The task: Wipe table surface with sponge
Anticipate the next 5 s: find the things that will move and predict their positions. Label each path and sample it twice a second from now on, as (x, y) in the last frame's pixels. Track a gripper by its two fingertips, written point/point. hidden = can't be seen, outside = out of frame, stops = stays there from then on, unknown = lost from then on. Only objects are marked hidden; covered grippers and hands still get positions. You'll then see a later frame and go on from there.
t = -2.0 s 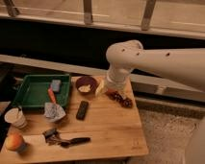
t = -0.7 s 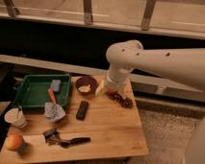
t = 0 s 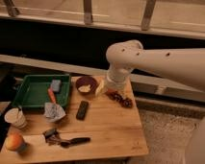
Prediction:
robot's right gripper: (100, 94)/(125, 97) (95, 91)/(120, 92) (75, 81)/(99, 80) (71, 80)/(95, 79) (69, 79)/(92, 78) (49, 75)/(72, 73) (34, 71)/(57, 70) (35, 72)/(58, 72) (39, 81)/(59, 83) (40, 79)/(59, 82) (40, 78)/(59, 81)

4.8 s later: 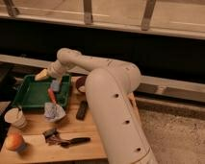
blue sponge: (56, 86) (56, 86) (56, 86) (56, 86) (56, 86) (56, 86) (56, 86) (56, 86) (56, 86) (56, 86) (51, 88)
robot's right gripper: (40, 78)/(59, 81) (41, 78)/(60, 80) (47, 78)/(66, 79) (47, 79)/(66, 80) (46, 79)/(65, 80) (48, 80)/(66, 81) (49, 80)/(66, 82) (48, 81)/(66, 82) (47, 83)/(65, 83) (45, 84)/(63, 85) (48, 86)/(58, 86)

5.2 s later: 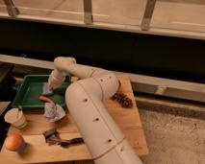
blue sponge: (48, 89) (49, 88) (49, 83) (56, 80) (69, 84) (80, 95) (83, 99) (88, 105) (95, 114) (97, 117) (97, 116)
robot's right gripper: (51, 87)/(56, 87) (54, 87)/(55, 87) (54, 80)/(55, 80) (62, 78)/(63, 78) (74, 80)/(75, 80) (88, 94)/(89, 95) (91, 99)/(92, 100) (92, 101)/(93, 101) (103, 110)/(104, 111) (108, 118)/(109, 119) (110, 115)/(111, 116)

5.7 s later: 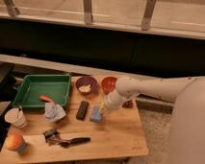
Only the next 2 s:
blue sponge: (96, 114) (103, 118) (104, 117) (100, 113) (97, 118)
robot's right gripper: (103, 112)/(104, 112) (108, 119)/(109, 119) (114, 114)/(116, 115) (106, 110)/(107, 111) (105, 118)/(106, 118)

